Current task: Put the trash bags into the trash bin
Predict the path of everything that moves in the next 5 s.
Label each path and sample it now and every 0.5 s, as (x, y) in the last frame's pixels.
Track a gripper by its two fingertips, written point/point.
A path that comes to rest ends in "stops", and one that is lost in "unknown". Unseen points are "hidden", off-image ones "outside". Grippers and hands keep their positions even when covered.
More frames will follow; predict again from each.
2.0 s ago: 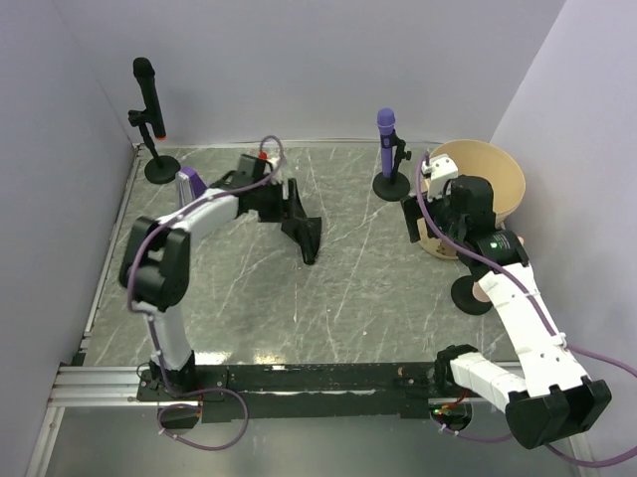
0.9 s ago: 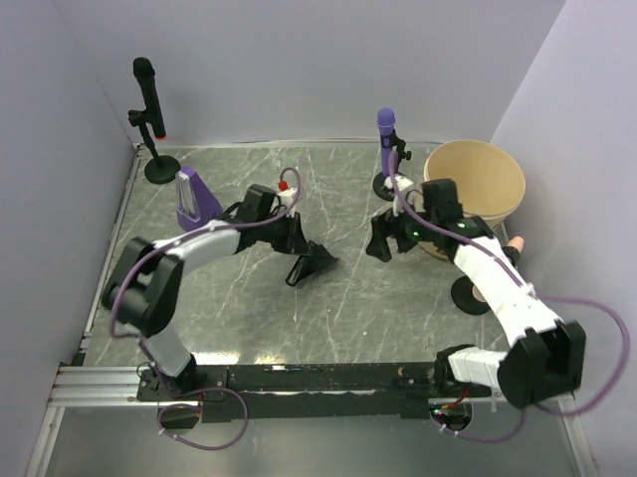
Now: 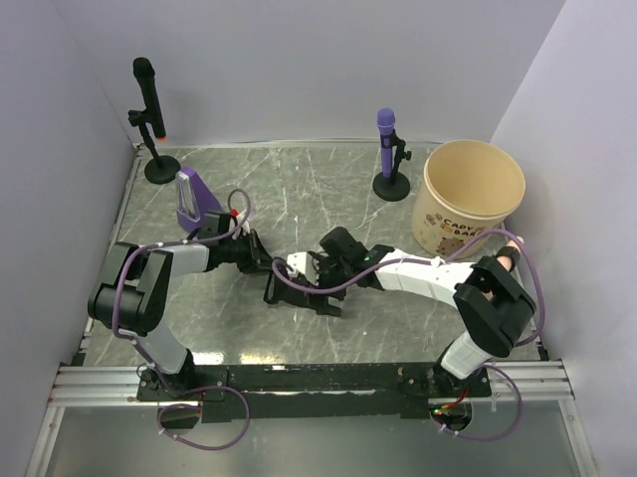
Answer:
black trash bag: (297, 291) (294, 290) (291, 290) (289, 289) (301, 283) (303, 295) (302, 299) (298, 288) (304, 285) (309, 294) (304, 301)
black roll of trash bags: (273, 285) (273, 282) (273, 282) (269, 281) (277, 270) (280, 281) (281, 285) (283, 281) (289, 284) (293, 290) (289, 285)
robot's left gripper: (278, 268)/(278, 268) (275, 266)/(275, 266) (275, 267)/(275, 267) (274, 268)/(274, 268) (251, 259)/(263, 248) (254, 264)/(269, 263) (277, 262)/(284, 263) (284, 264)/(289, 263) (290, 265)/(292, 264) (291, 271)/(293, 269) (287, 264)/(288, 263)
robot's right gripper: (317, 312)/(319, 282) (299, 313)/(299, 280) (280, 303)/(276, 274) (270, 291)/(267, 279) (275, 274)/(275, 273) (284, 283)/(285, 282) (281, 283)/(282, 283) (279, 271)/(280, 271) (287, 272)/(295, 274) (292, 279)/(298, 280) (297, 294)/(302, 292)

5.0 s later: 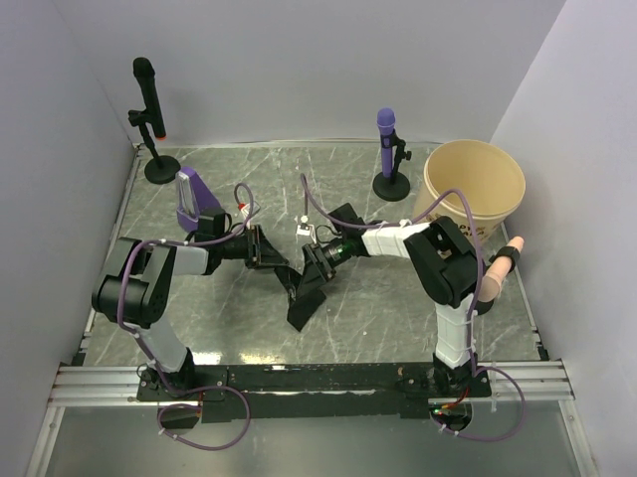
black trash bag: (304, 301) (306, 304) (297, 276) (305, 270) (307, 270) (315, 274) (325, 290) (326, 293) (314, 275) (312, 262) (313, 260)
black roll of trash bags: (289, 285) (285, 296) (260, 283) (263, 279) (261, 277) (262, 276) (265, 278) (266, 278) (251, 277) (256, 277) (264, 278)
robot's left gripper: (287, 264)/(288, 263) (274, 264)/(284, 259) (245, 266)/(261, 259) (239, 277)/(255, 270) (245, 279)/(261, 272) (252, 280)/(267, 274) (255, 276)/(269, 271) (264, 273)/(269, 273) (240, 274)/(254, 270) (242, 275)/(258, 270) (243, 274)/(260, 269)
robot's right gripper: (297, 295)/(302, 293) (306, 298)/(306, 298) (323, 268)/(323, 268) (343, 252)/(343, 252) (355, 250)/(355, 250) (361, 244)/(361, 244) (379, 276)/(379, 276) (383, 282)/(383, 282) (376, 258)/(376, 258) (367, 227)/(367, 227) (364, 214)/(364, 214)

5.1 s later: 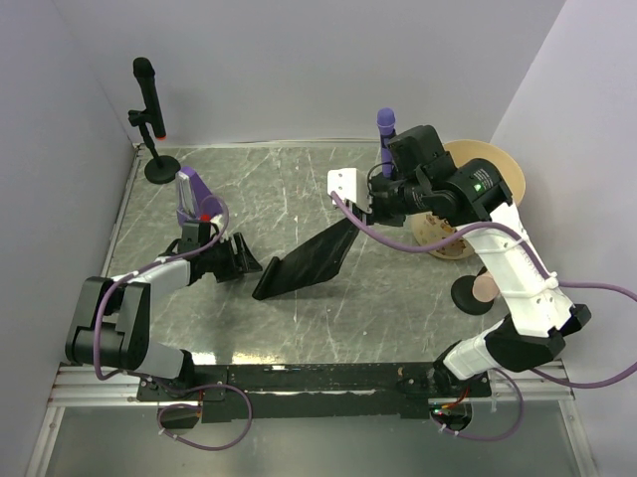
black trash bag: (313, 259) (316, 266) (319, 273) (327, 285) (331, 293) (330, 291) (328, 286) (318, 268) (307, 265) (296, 269) (290, 272)
black roll of trash bags: (266, 278) (264, 277) (261, 276) (266, 279) (267, 279) (264, 275) (258, 265) (248, 245) (245, 235) (246, 229) (246, 225)
robot's left gripper: (243, 274)/(260, 268) (249, 273)/(266, 267) (253, 271)/(270, 266) (256, 270)/(273, 265) (258, 270)/(277, 268) (264, 273)/(276, 272) (271, 269)/(271, 269) (261, 236)/(262, 236) (245, 215)/(245, 215) (254, 213)/(254, 213) (258, 218)/(258, 219)
robot's right gripper: (364, 214)/(364, 214) (365, 208)/(365, 208) (385, 228)/(385, 228) (405, 257)/(405, 257) (413, 268)/(413, 268) (418, 270)/(418, 270) (421, 276)/(421, 276) (424, 262)/(424, 262) (415, 264)/(419, 238) (317, 195)/(323, 167) (274, 212)/(272, 191)

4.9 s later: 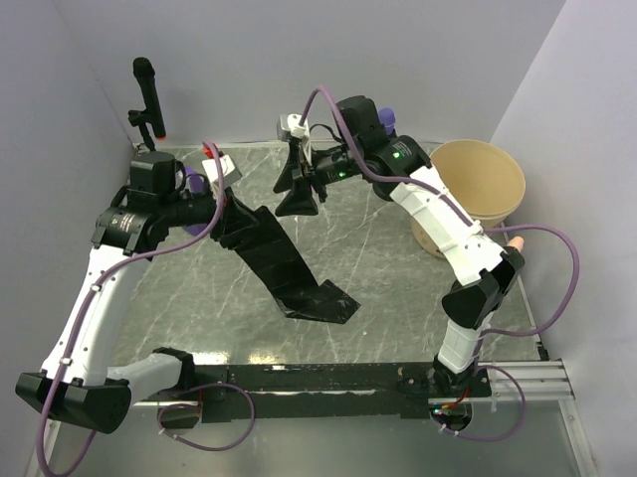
black trash bag: (290, 272) (290, 271) (290, 272) (291, 272) (292, 270) (297, 261) (297, 254) (298, 248) (300, 243) (305, 234) (308, 233)
black roll of trash bags: (246, 226) (246, 223) (247, 223) (249, 225) (249, 219) (252, 201) (252, 195) (250, 190) (248, 185) (249, 177) (250, 169)
robot's left gripper: (257, 219)/(258, 219) (257, 215)/(258, 215) (256, 213)/(258, 216) (253, 220)/(258, 232) (257, 229)/(257, 229) (261, 203)/(262, 205) (264, 195)/(265, 198) (261, 189)/(262, 192) (257, 185)/(259, 187) (259, 177)/(261, 179) (257, 167)/(259, 169)
robot's right gripper: (275, 213)/(274, 191) (261, 219)/(259, 200) (260, 210)/(260, 210) (262, 212)/(262, 212) (263, 213)/(263, 210) (281, 212)/(283, 188) (256, 207)/(250, 186) (255, 209)/(249, 198) (256, 203)/(256, 203) (273, 194)/(273, 194) (276, 203)/(271, 188)

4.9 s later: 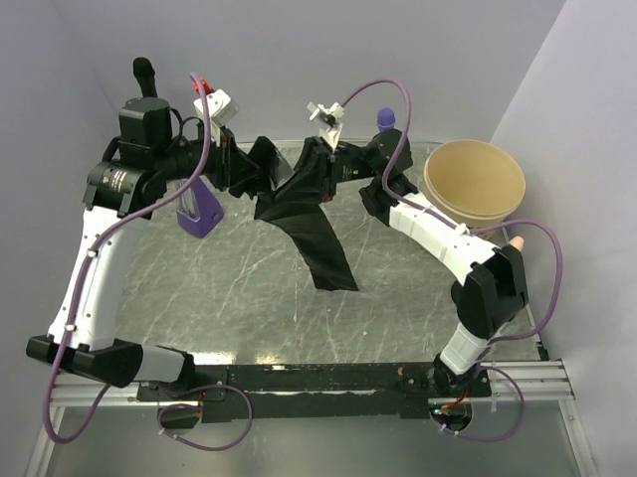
black trash bag: (311, 233) (300, 233) (285, 235) (288, 233) (288, 227) (290, 208) (294, 208) (301, 203) (308, 197) (304, 196) (312, 187)
black roll of trash bags: (251, 167) (247, 174) (246, 176) (245, 175) (249, 169) (253, 150) (249, 150) (204, 178) (159, 206) (136, 242) (128, 243)
robot's left gripper: (259, 166)/(261, 168) (256, 175)/(258, 177) (256, 176)/(258, 178) (255, 175)/(257, 177) (259, 168)/(260, 170) (264, 150)/(264, 151) (267, 142)/(267, 143) (253, 130)/(255, 130) (170, 143)/(173, 144) (137, 243)/(140, 242) (125, 216)/(156, 216)
robot's right gripper: (273, 199)/(272, 196) (271, 190)/(270, 169) (255, 189)/(253, 179) (253, 181)/(252, 179) (255, 179)/(255, 179) (261, 164)/(261, 164) (263, 156)/(263, 156) (283, 160)/(283, 160) (277, 149)/(277, 149) (273, 141)/(273, 141) (276, 128)/(276, 128)

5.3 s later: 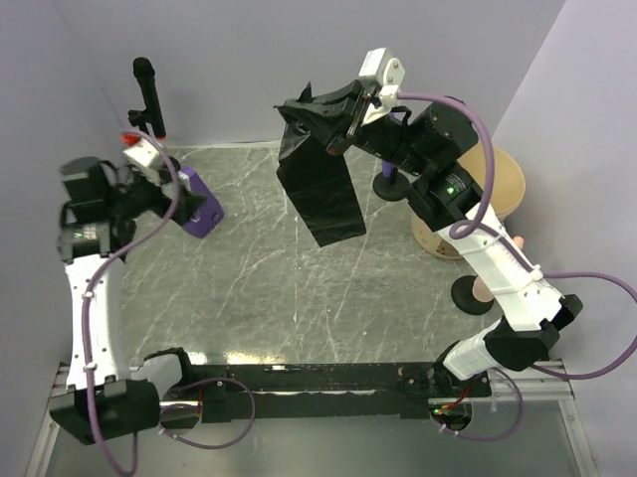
black trash bag: (317, 182) (307, 166) (304, 147) (319, 192) (322, 228) (309, 225) (299, 195) (295, 189) (295, 198) (298, 223) (300, 248)
robot's left gripper: (177, 177)/(206, 197) (259, 190)/(275, 215) (301, 200)/(311, 219) (309, 228)/(309, 228) (298, 238)/(298, 238) (301, 205)/(301, 205) (301, 148)/(301, 148) (301, 145)/(301, 145) (296, 147)/(296, 147) (289, 151)/(292, 155) (253, 180)/(264, 217)
robot's right gripper: (284, 102)/(284, 102) (285, 72)/(285, 72) (288, 47)/(288, 47) (327, 65)/(341, 59) (344, 113)/(376, 100) (332, 224)/(348, 191) (315, 242)/(322, 206) (304, 213)/(314, 184) (317, 186)/(331, 160) (325, 170)/(325, 170) (321, 224)/(321, 224)

